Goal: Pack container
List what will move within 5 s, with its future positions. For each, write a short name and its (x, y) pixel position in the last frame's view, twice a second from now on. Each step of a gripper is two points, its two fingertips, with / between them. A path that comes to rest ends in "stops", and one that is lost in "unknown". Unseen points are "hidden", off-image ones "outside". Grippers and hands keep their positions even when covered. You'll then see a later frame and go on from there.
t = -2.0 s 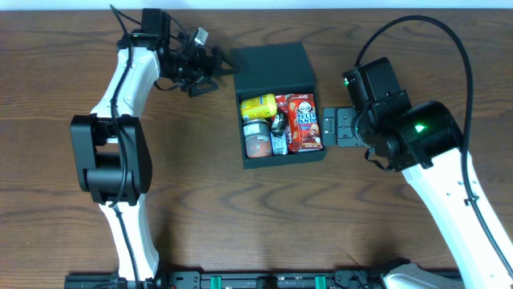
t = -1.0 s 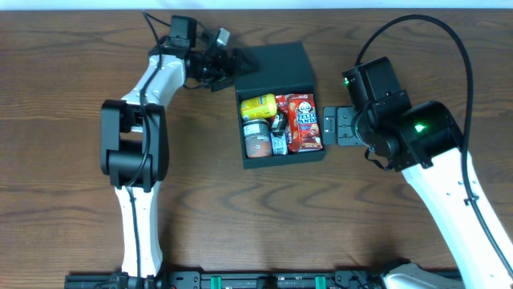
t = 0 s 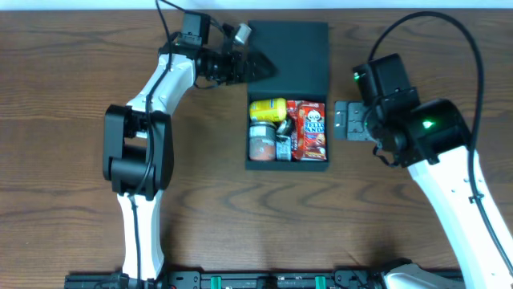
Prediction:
dark green hinged box: (288, 96) (301, 112) (308, 125) (313, 142) (317, 153) (316, 153) (316, 153) (319, 161) (316, 157) stops
robot's left gripper: (257, 74)/(273, 72) (267, 81)/(289, 94) (260, 98)/(284, 117) (268, 132)/(292, 160) (280, 160)/(303, 198) (275, 137)/(306, 171) (293, 141)/(321, 164) (311, 194)/(335, 224) (270, 189)/(299, 224) (196, 170)/(236, 189) (245, 195)/(281, 217)
robot's right gripper: (343, 117)/(392, 117) (357, 111)/(407, 116) (376, 98)/(424, 108) (390, 97)/(438, 110) (389, 98)/(438, 110) (379, 100)/(426, 111) (376, 103)/(424, 113) (397, 100)/(444, 113) (390, 112)/(434, 125) (333, 136)/(373, 132) (317, 157)/(354, 151)

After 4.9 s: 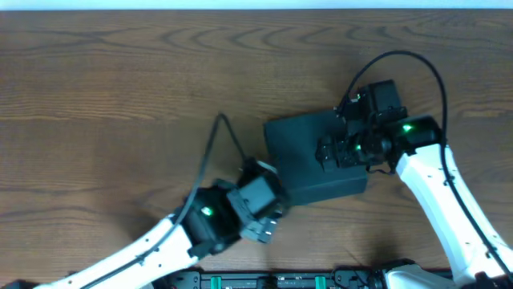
dark green hinged box: (316, 157) (316, 157) (314, 158) (311, 159) (310, 156) (310, 154) (310, 145) (309, 139) stops
robot's left gripper: (227, 194)/(265, 214) (282, 210)/(311, 238) (304, 216)/(330, 246) (301, 216)/(326, 246) (292, 200)/(319, 226) (295, 204)/(320, 231) (292, 196)/(316, 222) (283, 181)/(307, 208) (233, 143)/(269, 162) (204, 136)/(239, 143) (211, 138)/(246, 145)
robot's right gripper: (319, 155)/(357, 149) (316, 157)/(353, 153) (314, 142)/(350, 141) (313, 143)/(349, 142) (312, 141)/(348, 141) (312, 141)/(348, 141) (312, 139)/(348, 139) (312, 139)/(348, 140) (333, 129)/(374, 131) (357, 137)/(395, 147) (354, 138)/(390, 148)

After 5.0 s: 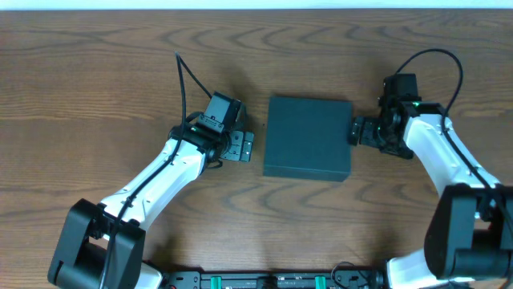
dark green hinged box: (308, 138) (293, 135) (282, 135) (271, 136) (264, 136) (257, 137) stops
robot's left gripper: (211, 138)/(246, 145) (212, 140)/(246, 146) (200, 143)/(235, 149) (189, 144)/(226, 149) (181, 145)/(217, 149) (182, 139)/(220, 143) (168, 146)/(209, 151) (155, 162)/(202, 174) (153, 186)/(198, 201) stops
robot's right gripper: (354, 138)/(390, 148) (338, 129)/(373, 137) (324, 127)/(359, 132) (312, 126)/(348, 131) (305, 127)/(341, 131) (297, 127)/(333, 131) (331, 121)/(374, 123) (371, 142)/(426, 132) (370, 161)/(424, 150) (369, 190)/(421, 175) (365, 202)/(413, 189)

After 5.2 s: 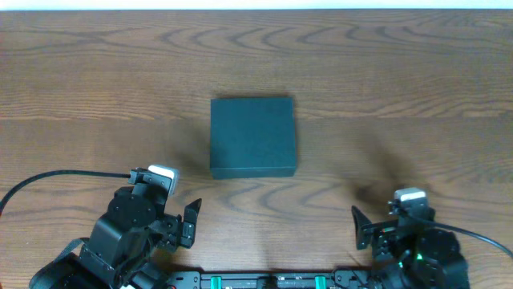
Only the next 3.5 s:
robot's left gripper: (154, 187)/(198, 201) (154, 187)/(198, 201) (154, 187)/(198, 201) (153, 187)/(198, 201) (138, 206)/(181, 212) (148, 216)/(187, 222) stops
robot's right gripper: (355, 207)/(399, 199) (348, 216)/(389, 209) stops

